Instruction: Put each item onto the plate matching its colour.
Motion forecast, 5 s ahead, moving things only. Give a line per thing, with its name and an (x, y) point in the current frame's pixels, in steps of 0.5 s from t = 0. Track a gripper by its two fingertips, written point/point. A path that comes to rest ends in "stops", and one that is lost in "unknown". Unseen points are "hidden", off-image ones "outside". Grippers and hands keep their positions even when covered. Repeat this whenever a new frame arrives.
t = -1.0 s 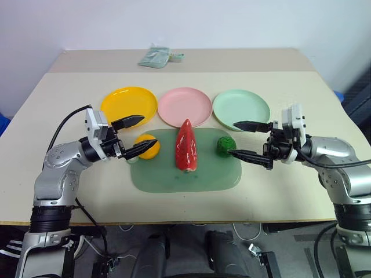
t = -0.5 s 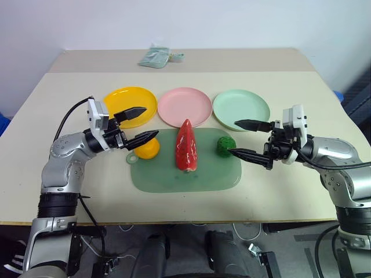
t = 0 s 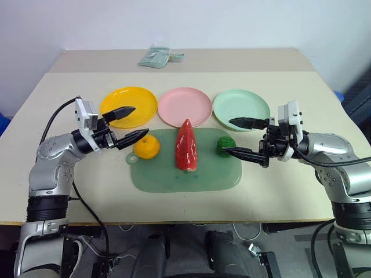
orange fruit: (147, 147) (147, 147) (141, 134) (133, 118) (130, 104) (132, 105) (135, 106) (135, 112) stops
left gripper: (136, 108)/(149, 129) (144, 130)/(153, 153) (137, 122)/(149, 138) (126, 110)/(142, 115) (116, 98)/(137, 95) (143, 100)/(164, 104) (169, 103)/(190, 113) (180, 119)/(202, 131) (179, 128)/(200, 138) (180, 132)/(193, 138) (181, 131)/(192, 136)
right gripper: (229, 121)/(222, 148) (226, 119)/(220, 148) (225, 114)/(217, 142) (224, 107)/(212, 133) (223, 101)/(209, 126) stops

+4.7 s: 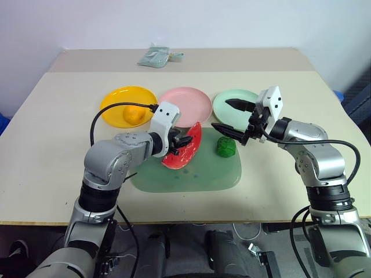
red watermelon slice: (184, 148) (184, 142) (183, 125) (185, 93) (193, 103) (193, 103) (194, 104) (192, 105) (194, 106) (197, 106) (198, 105)
round green vegetable: (226, 147) (226, 147) (226, 147) (226, 147) (225, 146) (225, 143) (238, 128) (256, 115) (254, 119) stops
left gripper: (181, 132)/(193, 137) (181, 130)/(191, 135) (179, 116)/(188, 120) (178, 80)/(191, 85) (171, 91)/(187, 107) (147, 116)/(155, 144) (139, 121)/(149, 148) (141, 113)/(153, 136) (139, 116)/(151, 139) (143, 119)/(154, 142) (148, 118)/(159, 140)
right gripper: (224, 101)/(210, 123) (224, 101)/(210, 124) (224, 100)/(209, 123) (222, 108)/(209, 130) (222, 125)/(211, 148) (223, 129)/(214, 148) (235, 118)/(224, 130) (245, 95)/(229, 108) (232, 105)/(221, 130) (232, 135)/(227, 165) (235, 131)/(230, 161)

